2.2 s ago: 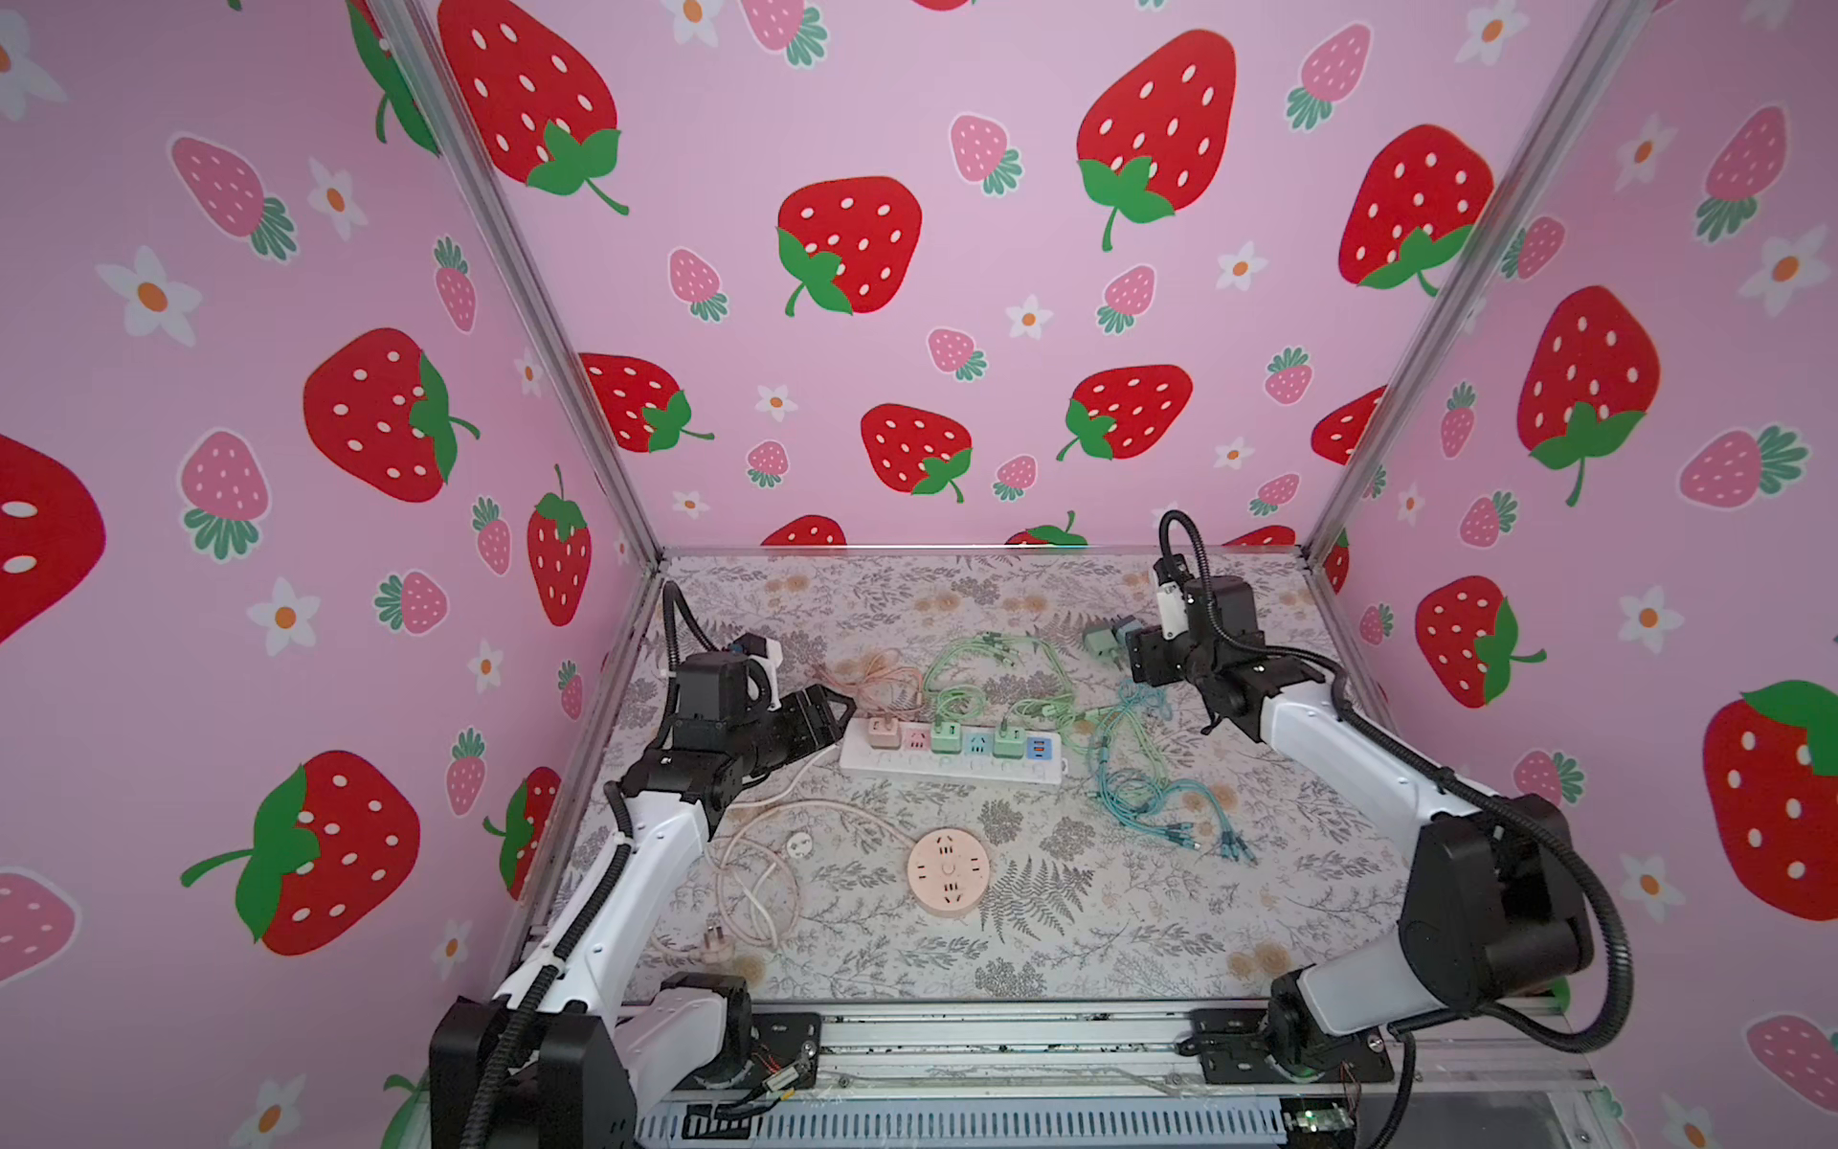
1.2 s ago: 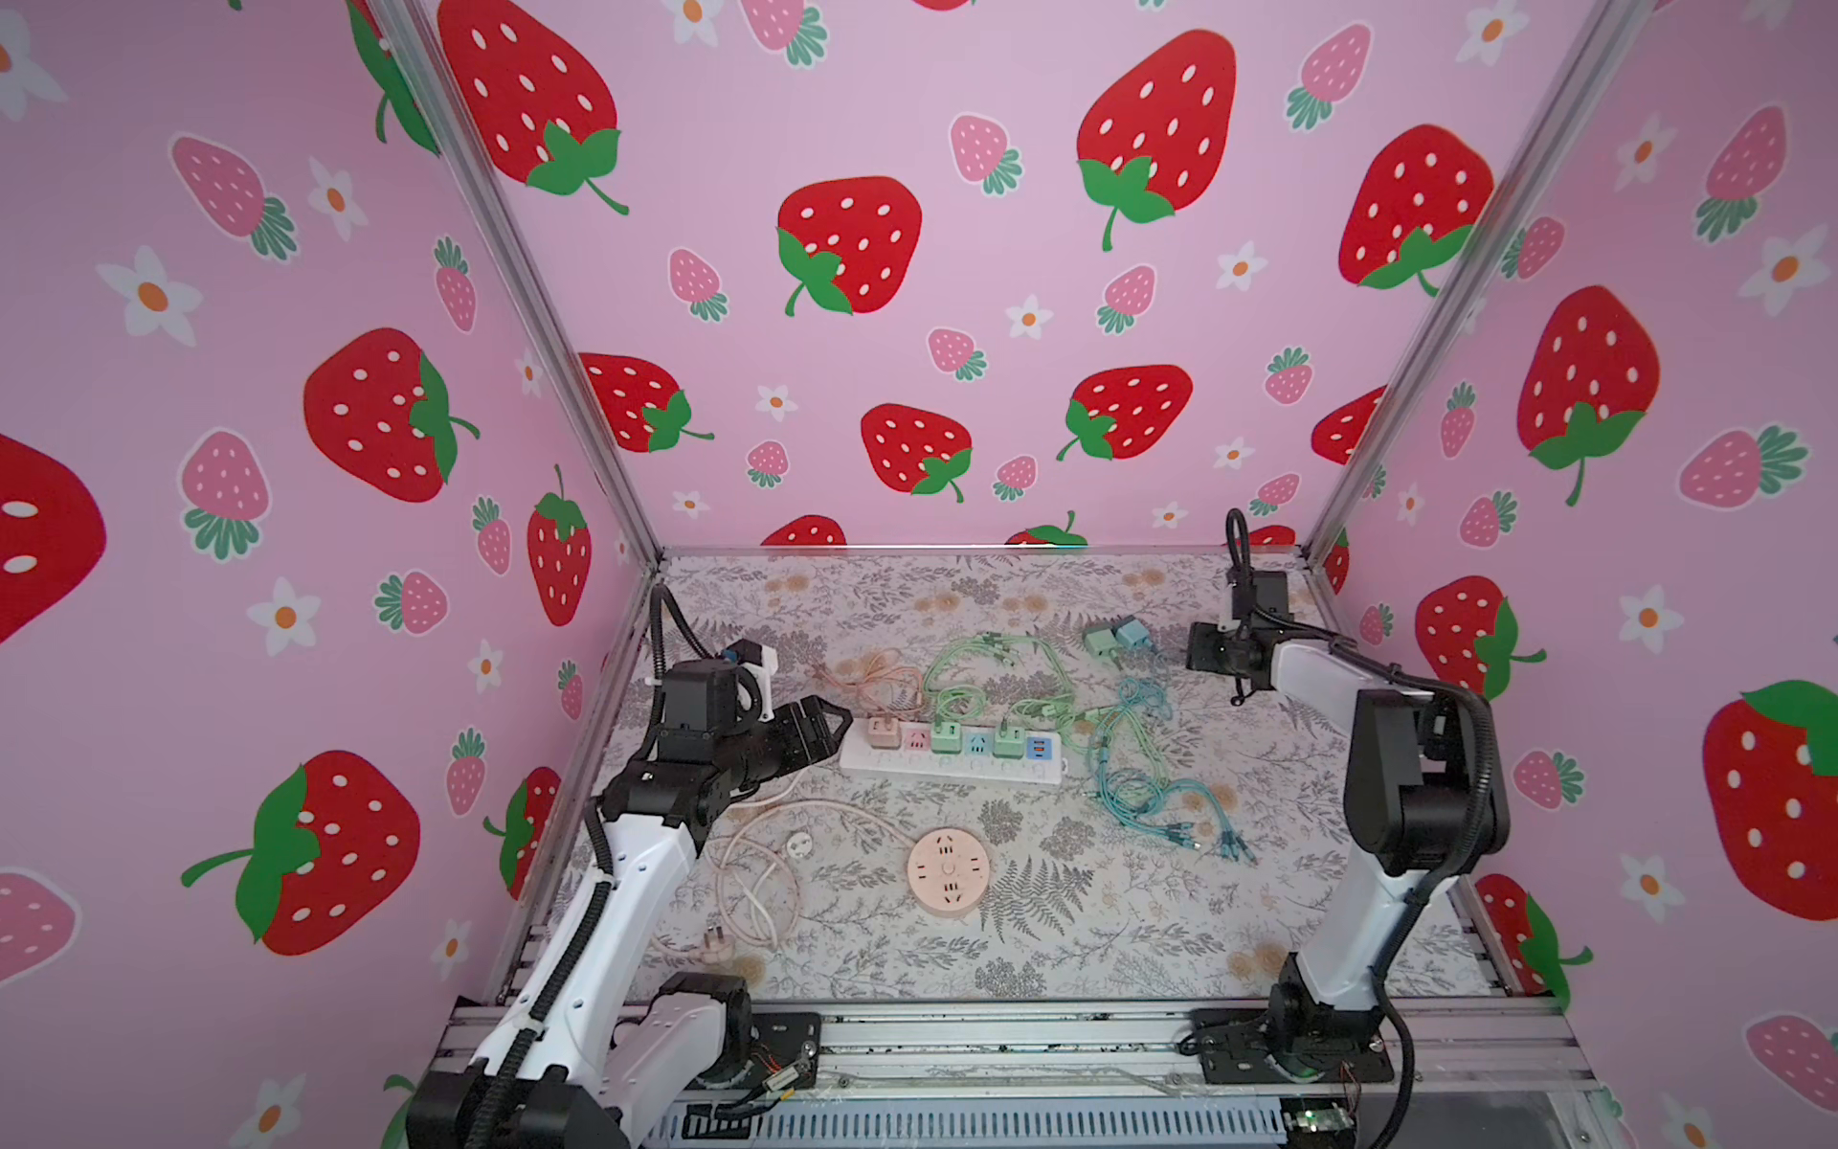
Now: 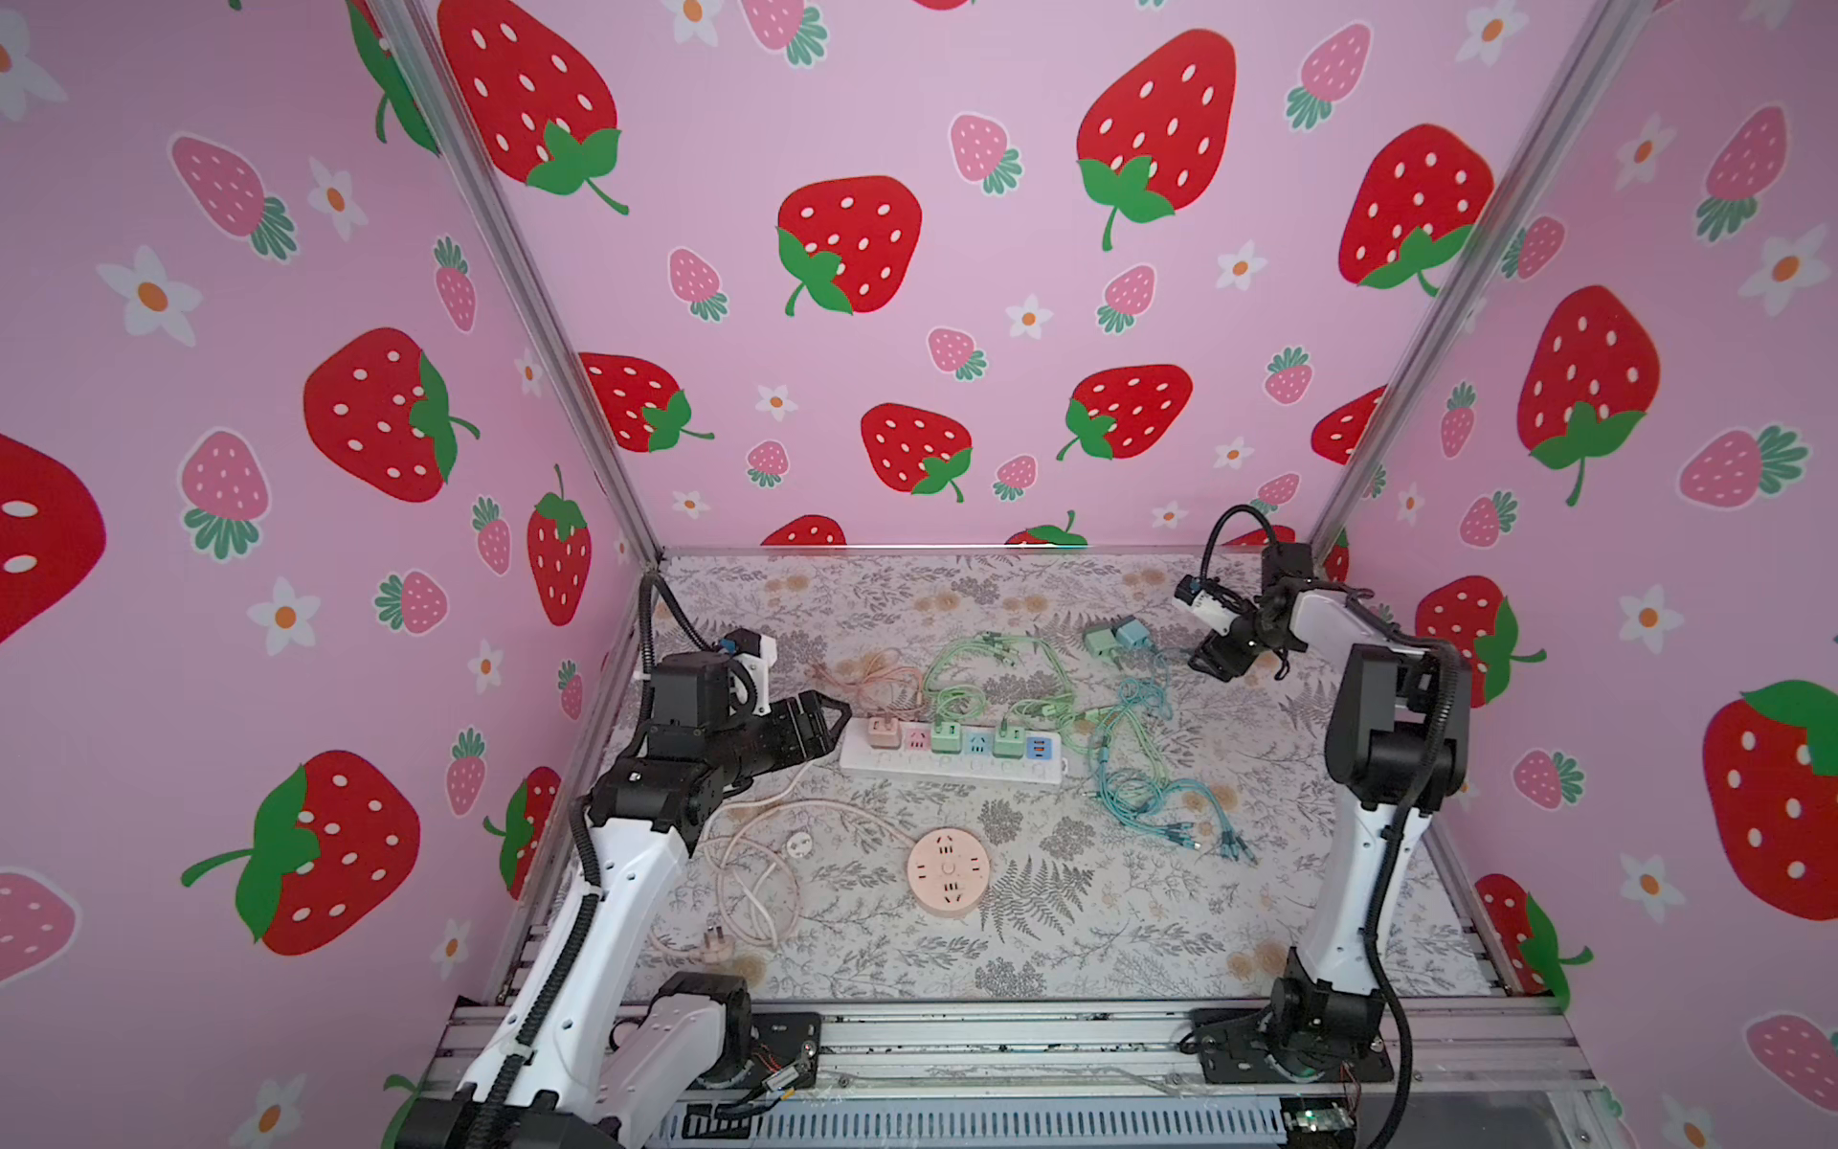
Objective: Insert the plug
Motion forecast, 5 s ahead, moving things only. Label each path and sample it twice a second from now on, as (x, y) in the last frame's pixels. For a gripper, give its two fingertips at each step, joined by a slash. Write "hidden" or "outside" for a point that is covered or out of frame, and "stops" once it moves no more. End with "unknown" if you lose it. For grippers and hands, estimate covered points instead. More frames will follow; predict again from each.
teal charger plug: (1146, 692) (1146, 692) (1150, 691) (1155, 688) (1158, 682) (1146, 641) (1149, 644) (1152, 652) (1153, 658) (1141, 661) (1125, 663)
teal charging cable: (1143, 778) (1143, 778) (1141, 778) (1139, 778) (1135, 774) (1121, 741) stops
robot's left gripper: (803, 723)/(846, 710) (802, 724)/(846, 712) (801, 724)/(845, 712) (803, 724)/(847, 712) (809, 720)/(851, 709) (823, 707)/(861, 698) (838, 701)/(875, 694) (895, 698)/(931, 702) (993, 705)/(1029, 731) (1071, 688)/(1107, 727) (1096, 656)/(1134, 694)
robot's right gripper: (1191, 664)/(1213, 639) (1192, 660)/(1215, 635) (1195, 668)/(1215, 648) (1192, 684)/(1207, 669) (1163, 682)/(1182, 674) (1137, 620)/(1150, 620) (1182, 485)/(1193, 483) (1187, 533)/(1200, 538) (1157, 629)/(1159, 646) (1144, 634)/(1143, 653) (1128, 638)/(1127, 656)

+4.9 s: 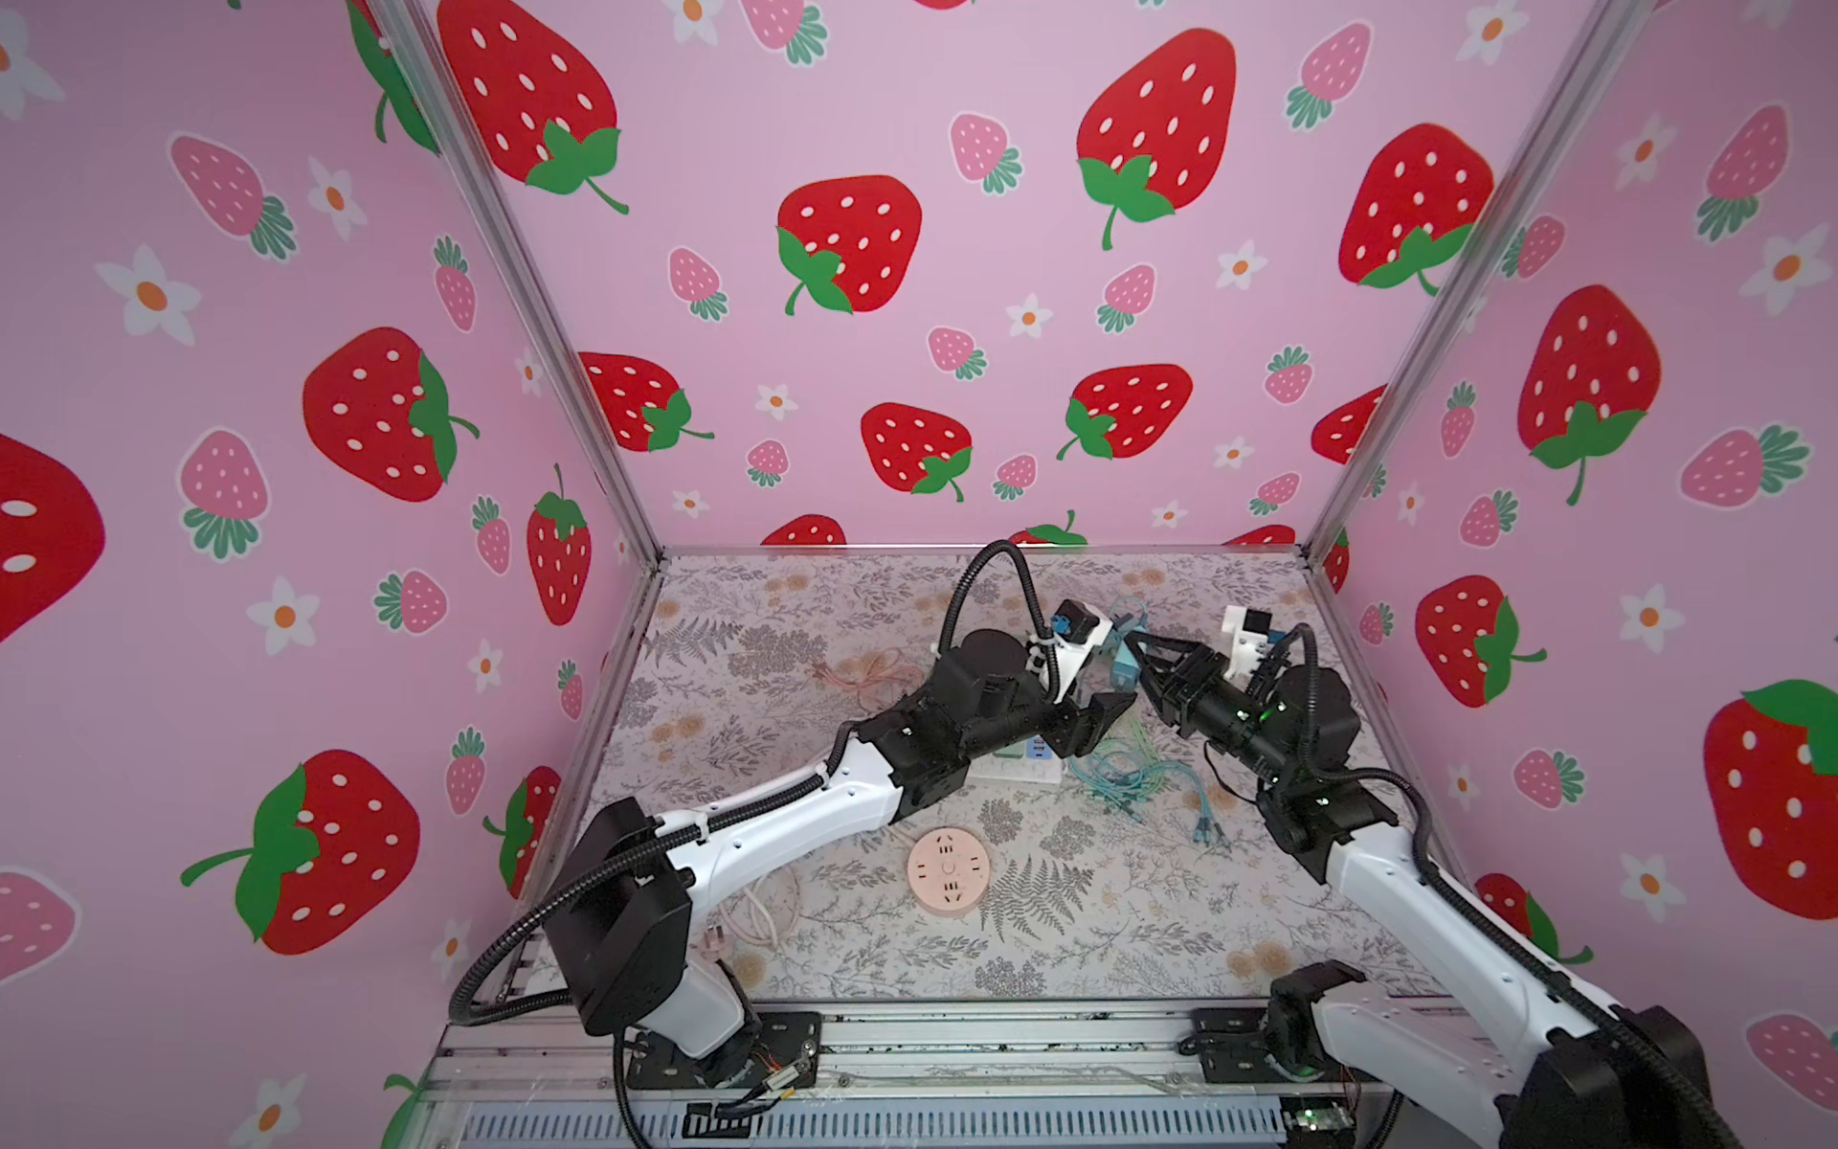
teal charger plug: (1126, 664) (1121, 659) (1119, 656) (1115, 654) (1099, 641) (1077, 620) (1088, 652) (1097, 678) (1097, 687) stops
robot's left gripper: (1095, 658)/(1132, 696) (1097, 653)/(1132, 682) (1110, 655)/(1135, 674) (1108, 657)/(1126, 671) (1089, 644)/(1107, 656) (1054, 628)/(1068, 636) (1065, 657)/(1069, 665) (1075, 678)/(1076, 689) stops
robot's right gripper: (1128, 638)/(1128, 656) (1124, 638)/(1124, 656) (1122, 636)/(1122, 654) (1122, 639)/(1124, 656) (1135, 649)/(1147, 661) (1127, 672)/(1141, 657) (1124, 698)/(1122, 670) (1114, 694)/(1109, 672) (1106, 684)/(1101, 670) stops

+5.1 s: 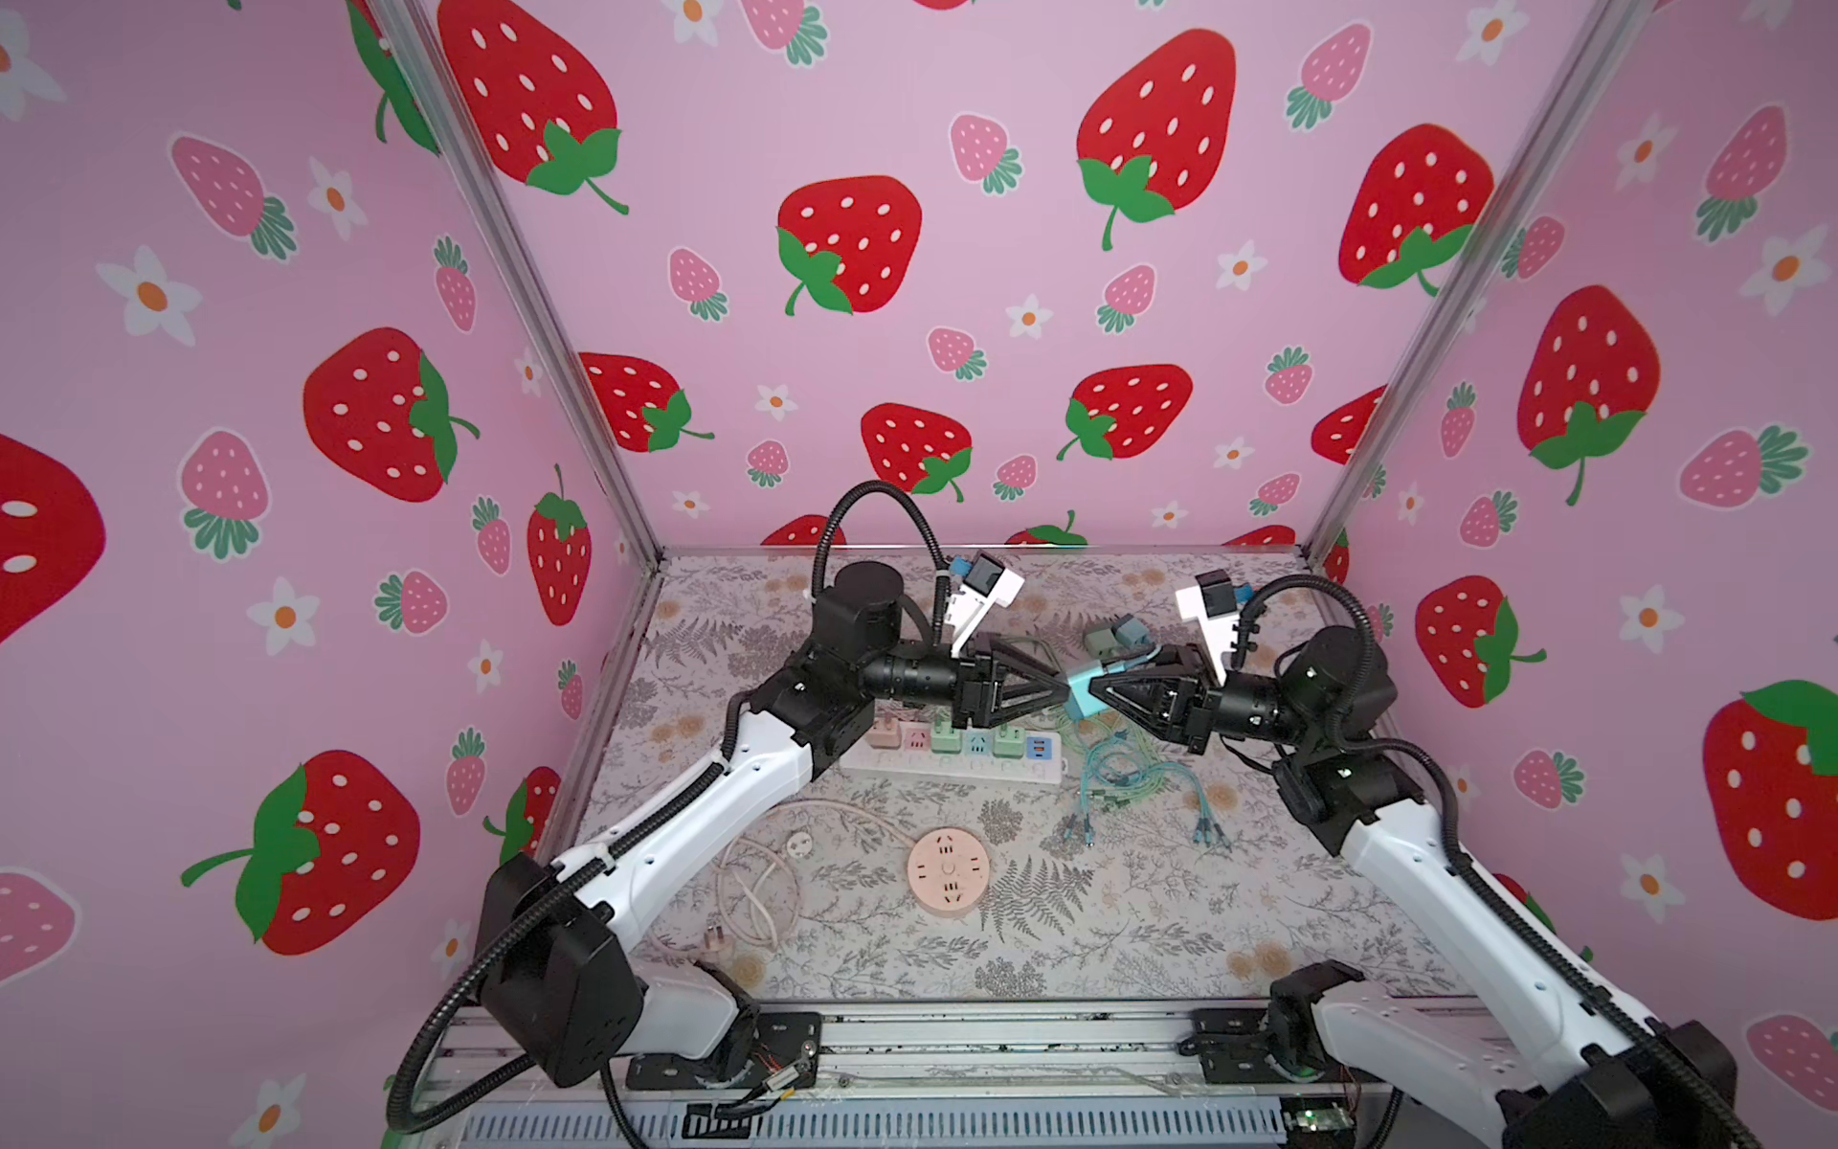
teal charger plug: (1088, 692) (1080, 672) (988, 652) (959, 710) (930, 769) (916, 799) hidden hidden hidden hidden hidden
teal charging cable: (1097, 764) (1094, 755) (1045, 724) (978, 755) (910, 787) (879, 801) (879, 801) (883, 798) (890, 793) hidden hidden
robot's left gripper: (1054, 679)/(1058, 693) (966, 719)/(984, 735) (854, 770)/(885, 771) (825, 814)/(854, 808) (837, 848)/(856, 842) (860, 863)/(875, 858) (879, 857)/(891, 853) (892, 859)/(901, 856) (896, 866)/(902, 864) stops
robot's right gripper: (1091, 681)/(1090, 672) (1081, 667)/(1084, 657) (990, 649)/(995, 637) (866, 682)/(875, 668) (897, 769)/(910, 761) (911, 804)/(928, 799) (934, 825)/(953, 822) (928, 842)/(946, 839) stops

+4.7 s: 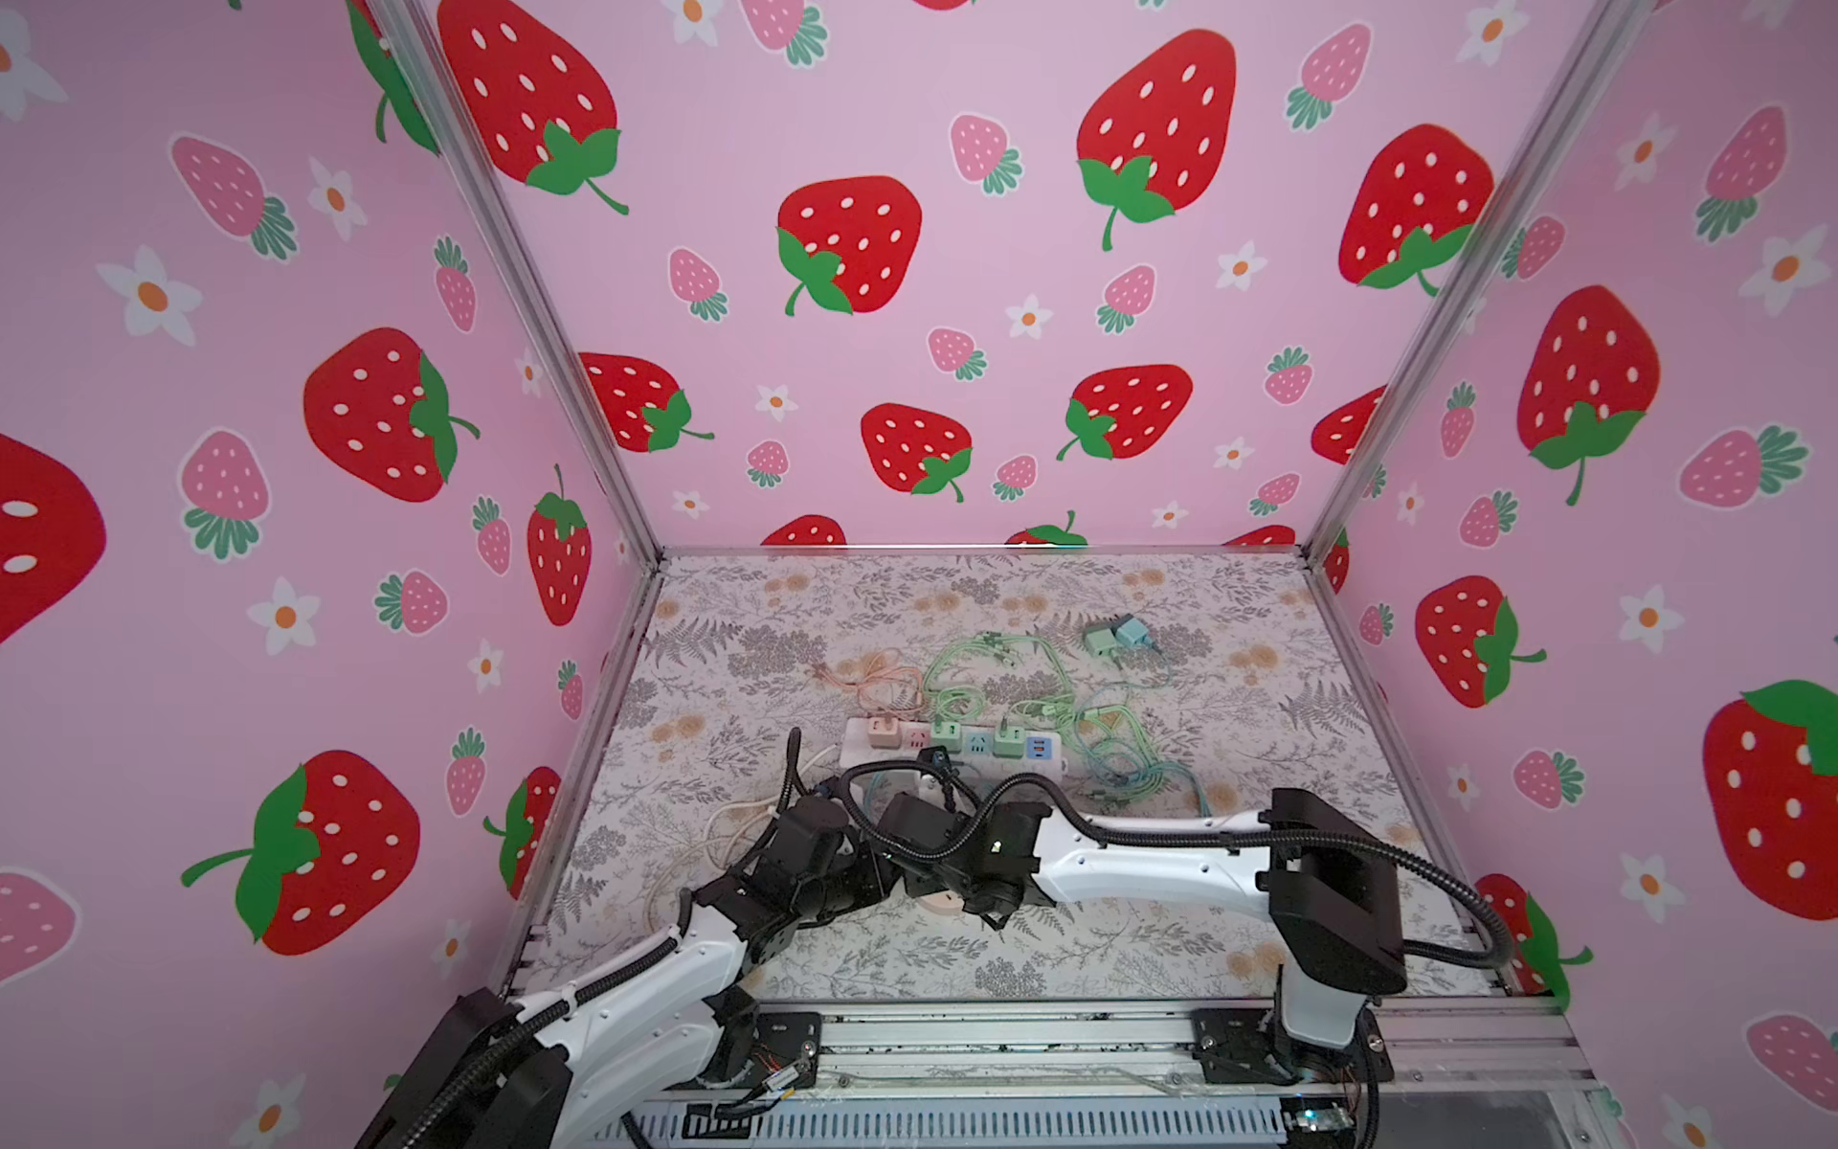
robot's left gripper: (902, 866)/(905, 865) (908, 869)/(909, 869) (898, 858)/(900, 857) (864, 866)/(866, 865) (853, 869)/(856, 867) (848, 869)/(851, 867) (851, 861)/(857, 858) (857, 847)/(865, 843) (868, 816)/(880, 811) (866, 796)/(889, 790) (867, 797)/(891, 792)
robot's right gripper: (918, 848)/(937, 845) (920, 845)/(939, 842) (921, 846)/(940, 842) (921, 842)/(939, 837) (920, 840)/(938, 835) (916, 838)/(933, 832) (917, 841)/(934, 834) (926, 885)/(962, 864) (942, 879)/(982, 853) (1024, 813)/(1053, 809) (997, 793)/(1022, 791)

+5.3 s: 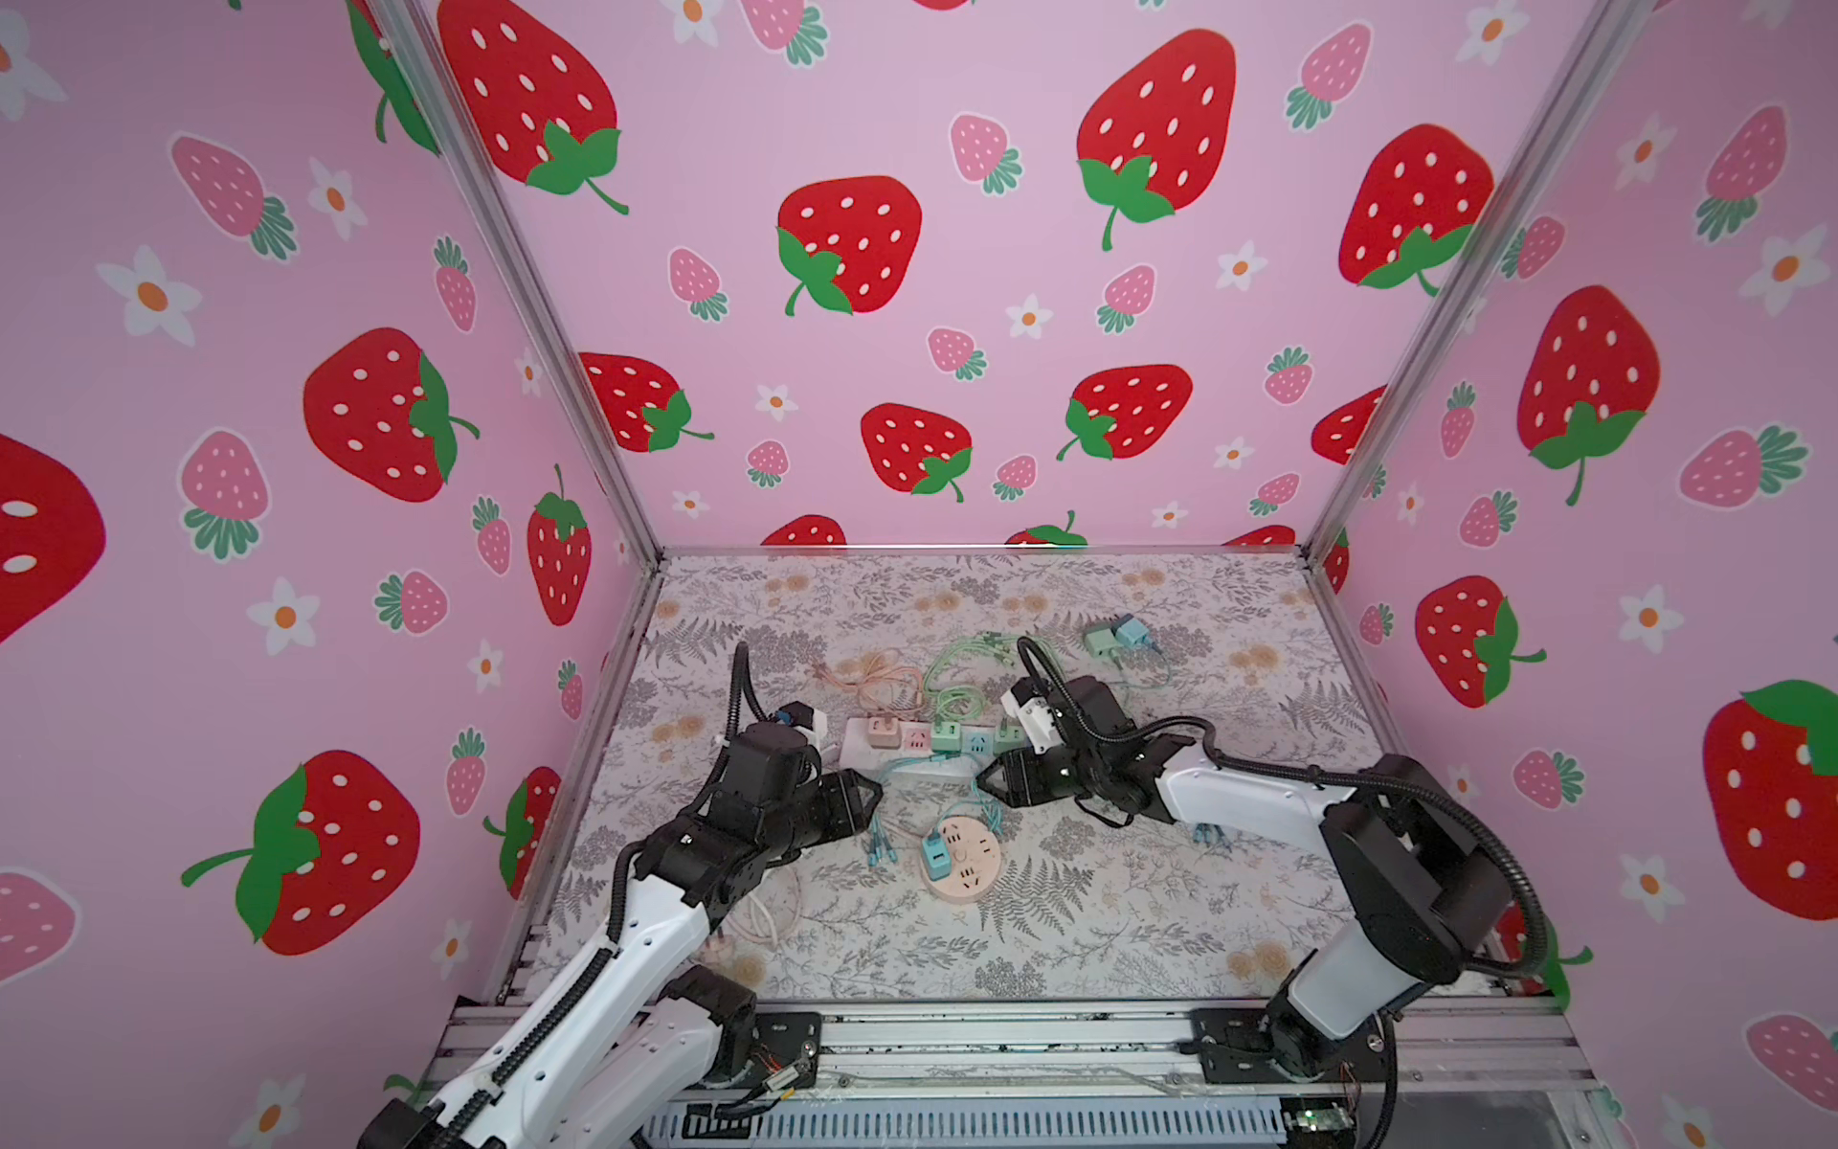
teal charging cable: (933, 796) (928, 796) (901, 803) (877, 813) (864, 822) (862, 819) (873, 822) (885, 813) (885, 813) (879, 806) (870, 796)
robot's left gripper: (854, 797)/(880, 790) (855, 798)/(881, 790) (838, 791)/(864, 782) (792, 802)/(821, 789) (766, 815)/(796, 798) (769, 827)/(799, 809) (794, 814)/(829, 798) (812, 779)/(848, 770) (832, 776)/(858, 773) (837, 784)/(838, 784) (793, 756)/(794, 756)
robot's right gripper: (977, 783)/(1001, 781) (962, 786)/(968, 785) (928, 755)/(930, 754) (859, 747)/(860, 745) (832, 780)/(836, 774) (844, 790)/(859, 769) (845, 763)/(860, 742) (984, 670)/(1011, 651) (1112, 674)/(1145, 671) stops

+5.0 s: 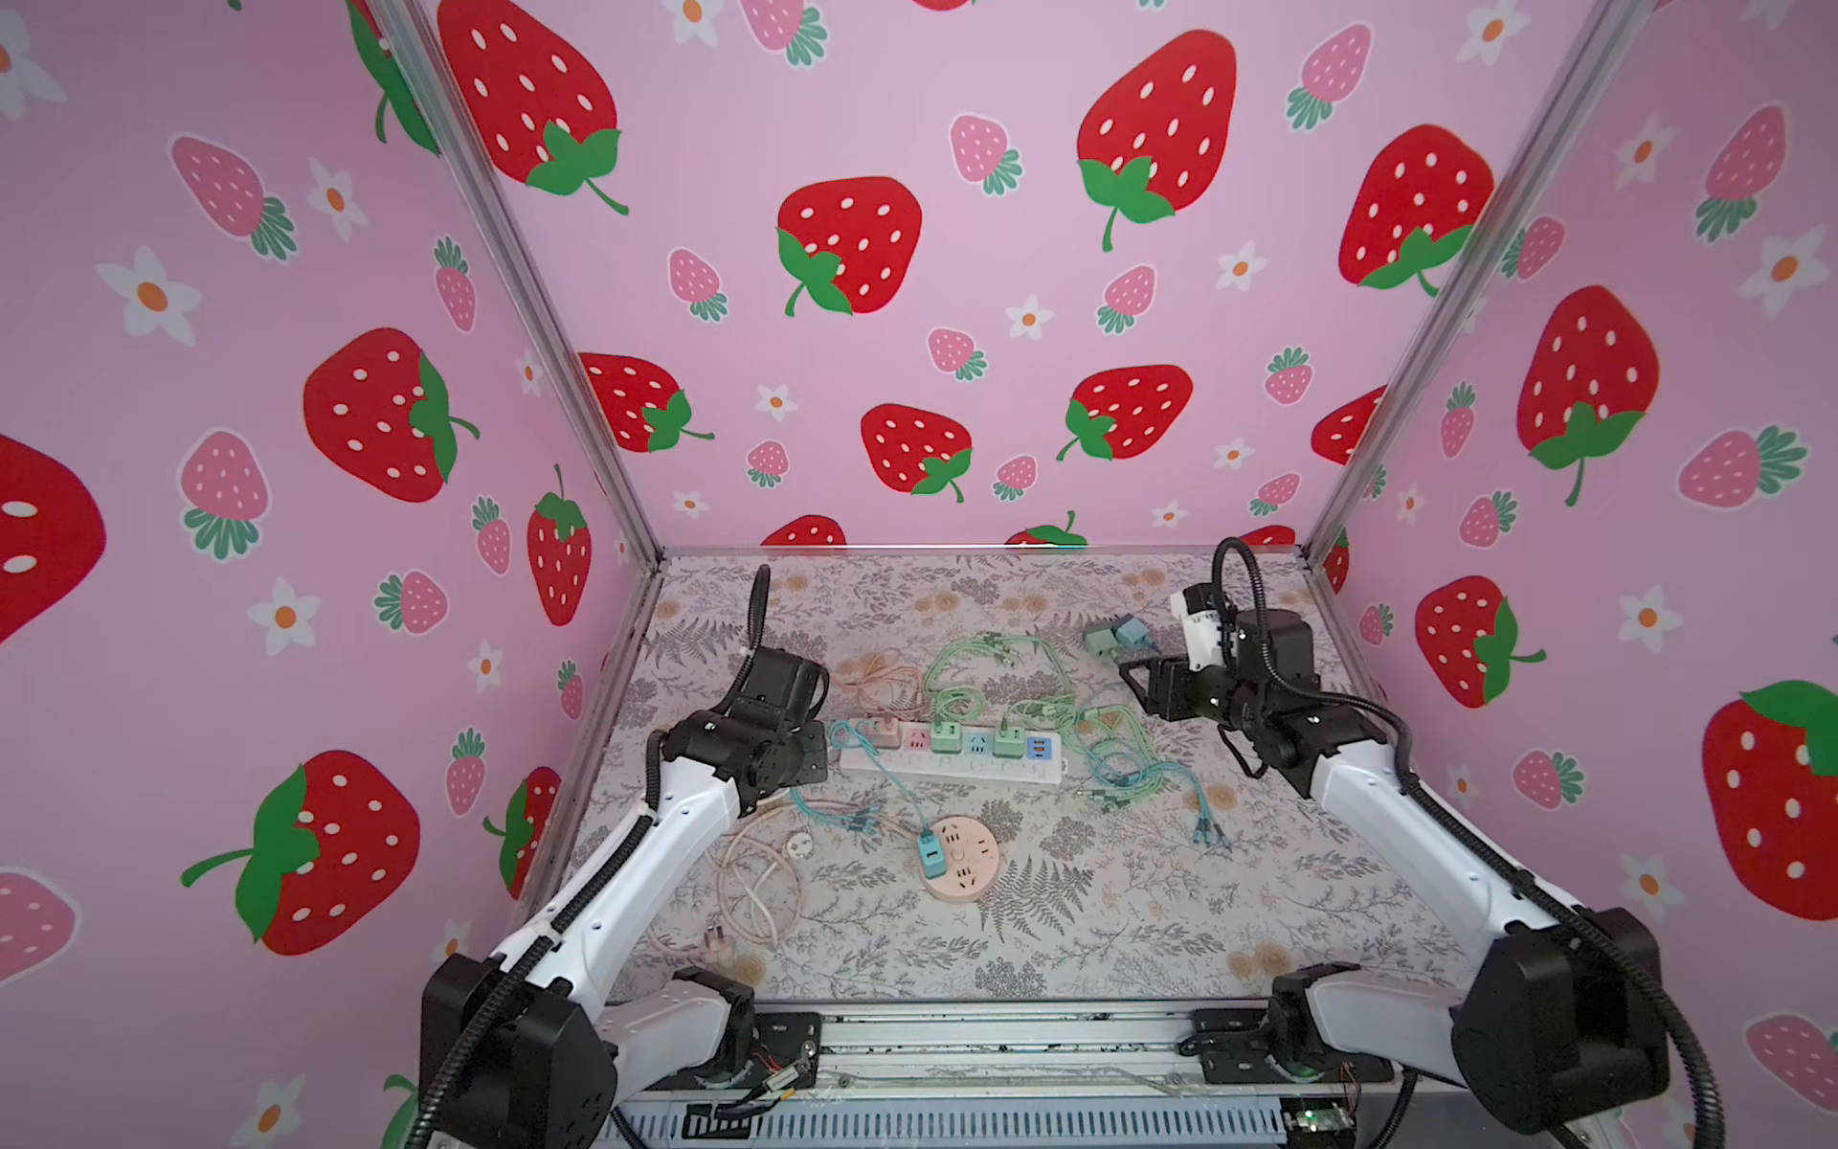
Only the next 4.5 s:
blue charger plug: (1131, 632) (1131, 632) (1131, 632) (1131, 632) (1131, 632) (1131, 632) (1131, 600) (1102, 574) (1040, 632) (999, 689)
teal charging cable: (870, 796) (856, 830) stops
robot's left gripper: (793, 756)/(794, 756) (769, 768)/(802, 763) (811, 750)/(858, 744) (817, 745)/(865, 743) (816, 749)/(864, 747) (816, 753)/(864, 752) (833, 751)/(880, 748) (876, 697)/(918, 699) (927, 676)/(955, 676) (956, 688)/(977, 685)
robot's right gripper: (1123, 668)/(1154, 667) (1123, 650)/(1157, 651) (1131, 622)/(1163, 619) (1131, 638)/(1160, 632) (1125, 643)/(1152, 637) (1126, 635)/(1145, 631) (1137, 614)/(1159, 610) (1090, 584)/(1111, 570) (1027, 667)/(1041, 644) (986, 712)/(997, 683)

